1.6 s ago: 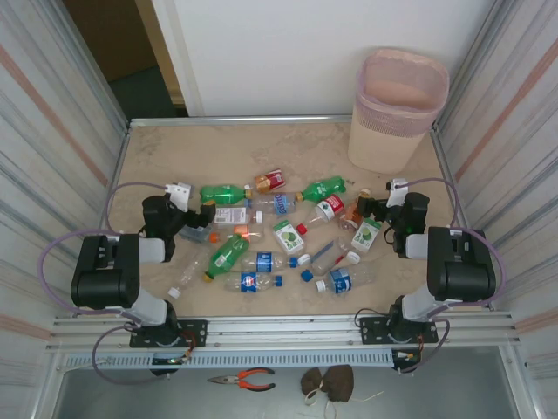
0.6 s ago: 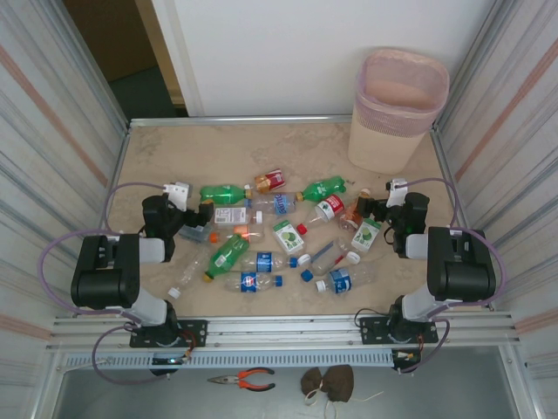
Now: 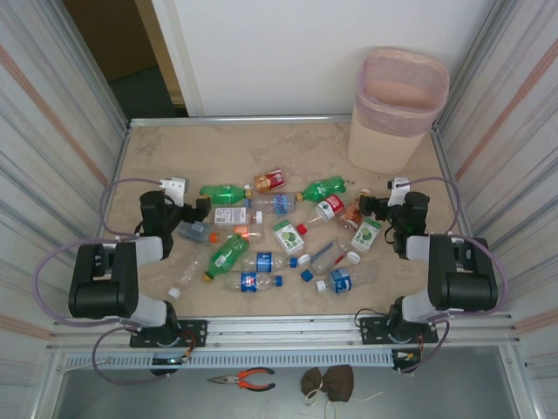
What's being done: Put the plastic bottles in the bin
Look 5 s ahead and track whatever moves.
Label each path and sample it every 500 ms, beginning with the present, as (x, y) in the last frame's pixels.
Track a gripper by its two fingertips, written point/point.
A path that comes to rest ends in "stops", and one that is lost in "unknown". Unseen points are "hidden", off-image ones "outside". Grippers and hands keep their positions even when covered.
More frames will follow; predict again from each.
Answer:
blue-label bottle with white cap: (348, 278) (348, 278) (348, 278) (348, 278) (348, 278) (348, 279) (348, 281) (353, 277) (370, 242) (391, 166) (402, 86)
robot's left gripper: (180, 191)/(207, 197) (166, 185)/(196, 185) (169, 178)/(198, 175) (169, 188)/(197, 188) (162, 191)/(190, 189) stops
robot's right gripper: (365, 194)/(392, 193) (374, 186)/(403, 190) (375, 200)/(399, 218) (363, 232)/(381, 260) (350, 260)/(363, 288) (350, 264)/(359, 290) (352, 270)/(359, 293) (359, 271)/(364, 290) (376, 234)/(383, 251) (398, 151)/(412, 164) (407, 64)/(425, 73)

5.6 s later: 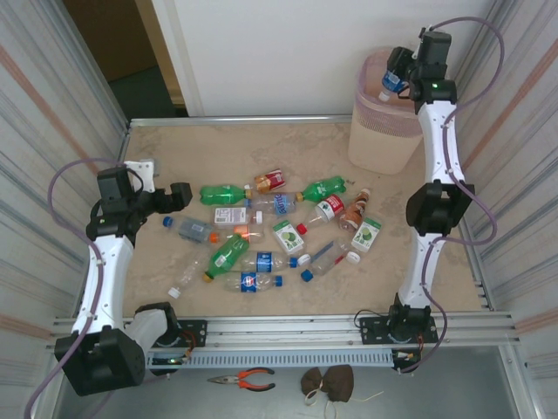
pale-label water bottle with blue cap: (191, 229) (191, 229) (191, 229) (191, 229) (191, 229) (191, 229) (191, 229) (189, 227) (185, 224) (181, 220) (182, 194)
cream bin with pink liner: (397, 111) (395, 113) (392, 114) (388, 116) stops
robot's left gripper: (160, 189)/(188, 188) (160, 190)/(189, 189) (161, 190)/(189, 189) (161, 190)/(189, 189) (163, 192)/(191, 189) (164, 208)/(182, 194) (166, 230)/(177, 210) (165, 233)/(173, 216) (168, 227)/(172, 216) (156, 216)/(159, 207) (149, 170)/(153, 164)
robot's right gripper: (397, 56)/(413, 63) (375, 92)/(389, 97) (366, 114)/(380, 117) (357, 121)/(377, 124) (359, 110)/(382, 112) (367, 80)/(397, 80) (348, 104)/(379, 99) (341, 114)/(372, 107) (335, 119)/(367, 110) (332, 126)/(363, 116) (308, 145)/(336, 135)

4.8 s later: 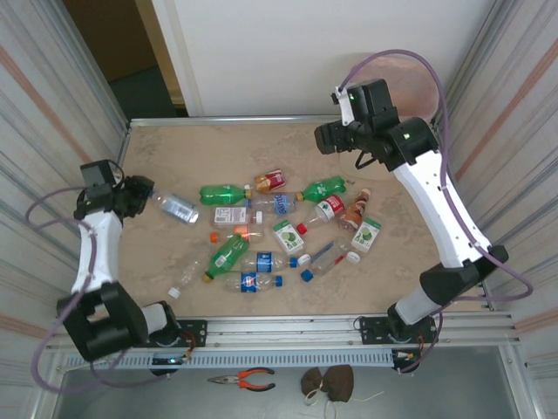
pale-label water bottle with blue cap: (175, 207) (198, 183) (240, 189) (257, 194) (258, 194) (272, 169) (334, 94) (379, 73) (391, 89) (384, 114) (383, 117)
robot's left gripper: (148, 194)/(152, 186) (178, 150)/(182, 149) (236, 156)/(236, 166) (249, 168)/(247, 184) (250, 169)/(248, 185) (225, 142)/(239, 184) (211, 148)/(235, 175) (217, 166)/(239, 176) (212, 176)/(234, 178) (213, 179)/(235, 178) (198, 187)/(219, 178)
robot's right gripper: (323, 135)/(354, 125) (287, 160)/(307, 146) (265, 187)/(271, 158) (261, 214)/(257, 183) (261, 212)/(258, 191) (267, 187)/(270, 169) (337, 99)/(349, 92) (395, 61)/(408, 64) (382, 99)/(393, 103) (372, 124)/(385, 127) (369, 123)/(388, 128)

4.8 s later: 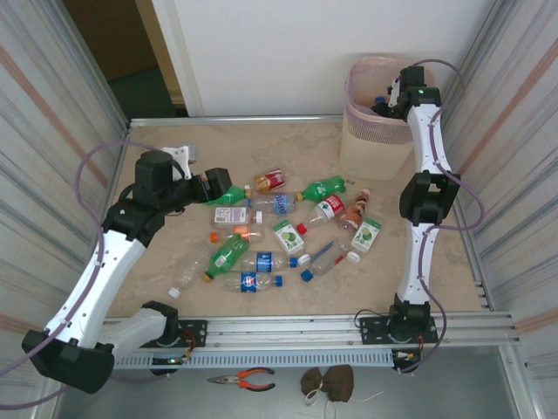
clear unlabelled bottle with white cap: (192, 271) (192, 271) (192, 271) (192, 271) (193, 269) (183, 264) (179, 248) (170, 221) (180, 186) (211, 171) (233, 177)
robot's left gripper: (208, 181)/(230, 177) (188, 210)/(205, 191) (181, 250)/(187, 223) (193, 283)/(191, 250) (194, 290)/(188, 259) (186, 282)/(180, 258) (180, 272)/(176, 253) (160, 229)/(161, 210) (162, 175)/(171, 166) (212, 151)/(221, 162) (246, 158)/(248, 178)
robot's right gripper: (370, 124)/(387, 128) (371, 115)/(392, 121) (382, 93)/(405, 98) (385, 82)/(410, 86) (380, 82)/(406, 85) (376, 93)/(402, 95) (368, 106)/(395, 107) (351, 116)/(377, 114) (319, 134)/(339, 130) (282, 150)/(295, 136) (254, 195)/(260, 165)

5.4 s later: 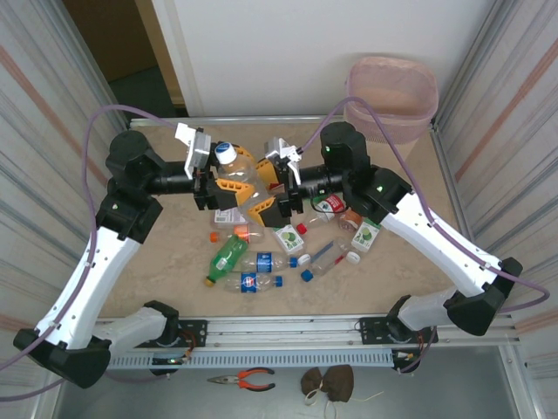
clear unlabelled bottle with white cap: (244, 184) (243, 182) (254, 171) (264, 161) (333, 108) (401, 62) (397, 89) hidden hidden hidden hidden
robot's left gripper: (253, 163)/(252, 188) (253, 161)/(253, 186) (253, 159)/(254, 186) (241, 149)/(249, 185) (232, 151)/(245, 184) (231, 155)/(245, 187) (232, 157)/(245, 187) (232, 157)/(246, 187) (232, 157)/(246, 187) (230, 170)/(245, 191) (222, 209)/(240, 217)
robot's right gripper: (248, 211)/(249, 180) (243, 213)/(242, 187) (242, 208)/(243, 188) (253, 194)/(255, 176) (325, 117)/(340, 108) (388, 77)/(406, 79) (391, 111)/(408, 111) (385, 122)/(403, 122) (382, 126)/(405, 126) (389, 106)/(415, 105) (392, 83)/(422, 82)

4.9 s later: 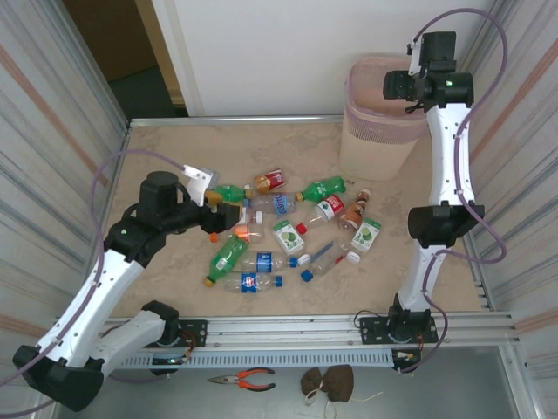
green bottle with yellow cap: (227, 258) (227, 259) (227, 260) (227, 260) (227, 262) (227, 252) (241, 227) (266, 204) (279, 193) (282, 189) (291, 175)
robot's left gripper: (224, 199)/(242, 209) (218, 244)/(241, 249) (213, 254)/(238, 260) (216, 258)/(240, 264) (218, 260)/(237, 264) (218, 253)/(235, 256) (234, 226)/(249, 232) (263, 201)/(273, 213) (279, 190)/(285, 204) (282, 187)/(286, 201) (272, 181)/(280, 201)
robot's right gripper: (392, 86)/(421, 85) (384, 85)/(415, 84) (378, 104)/(407, 103) (375, 103)/(404, 103) (372, 104)/(401, 103) (371, 104)/(400, 103) (344, 122)/(368, 121) (299, 153)/(316, 143) (273, 182)/(285, 161) (267, 186)/(274, 173) (275, 170)/(284, 159)

